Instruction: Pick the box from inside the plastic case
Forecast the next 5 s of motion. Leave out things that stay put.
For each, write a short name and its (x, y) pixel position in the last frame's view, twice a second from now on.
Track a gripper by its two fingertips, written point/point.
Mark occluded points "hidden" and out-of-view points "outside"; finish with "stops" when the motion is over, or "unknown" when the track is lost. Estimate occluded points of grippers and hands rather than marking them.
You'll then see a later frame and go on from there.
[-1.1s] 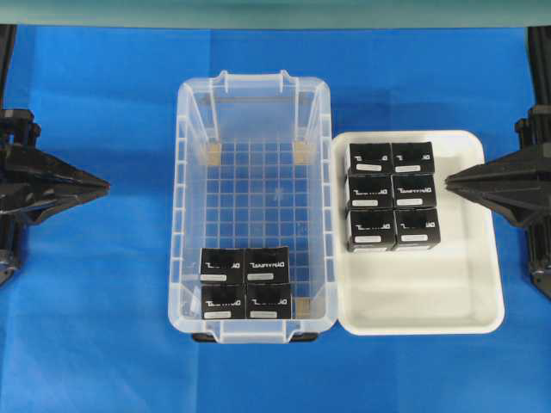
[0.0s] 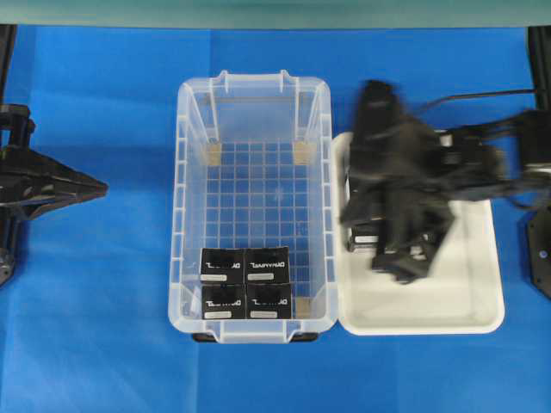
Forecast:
black box: (267, 265) (267, 265) (267, 265) (267, 265) (267, 265) (267, 260) (262, 246) (257, 232) (261, 180) (344, 184) (416, 233)
black box: (222, 266) (222, 266) (222, 266) (222, 266) (222, 266) (223, 265) (224, 263) (226, 261) (230, 258) stops
black box: (269, 301) (269, 301) (269, 301) (269, 301) (269, 301) (269, 300) (273, 295) (276, 289) stops
robot's left gripper: (83, 177)/(83, 177) (70, 172)/(70, 172) (54, 159)/(54, 159) (55, 159)/(55, 159) (58, 162)/(58, 162) (59, 162)/(59, 162) (59, 158)/(59, 158) (58, 156)/(58, 156) (51, 153)/(51, 153) stops
robot's right gripper: (344, 225)/(344, 223) (287, 231)/(288, 225) (274, 267)/(270, 220) (267, 279)/(263, 225) (264, 290)/(260, 240) (261, 274)/(260, 225) (263, 278)/(262, 230) (251, 257)/(250, 223) (250, 196)/(251, 161) (332, 190)/(330, 149) (413, 251)/(409, 210)

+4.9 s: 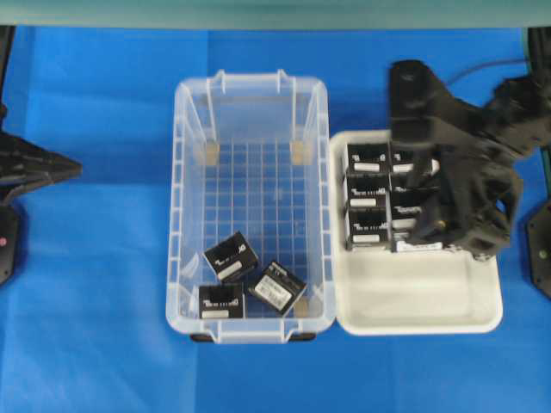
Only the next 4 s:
black box: (417, 225) (413, 265) (386, 272) (373, 270) (373, 275) stops
robot's left gripper: (50, 152)/(50, 152) (49, 150)/(49, 150) (52, 151)/(52, 151) (53, 151)/(53, 151) (53, 152)/(53, 152) (56, 162)/(56, 162) (58, 171)/(58, 171) (61, 176)/(61, 176) (61, 176)/(61, 176)
robot's right gripper: (410, 243)/(406, 202) (406, 285)/(403, 248) (377, 294)/(374, 259) (365, 289)/(364, 255) (363, 299)/(361, 245) (354, 292)/(352, 236) (375, 264)/(370, 201) (434, 242)/(422, 169) (471, 222)/(458, 148)

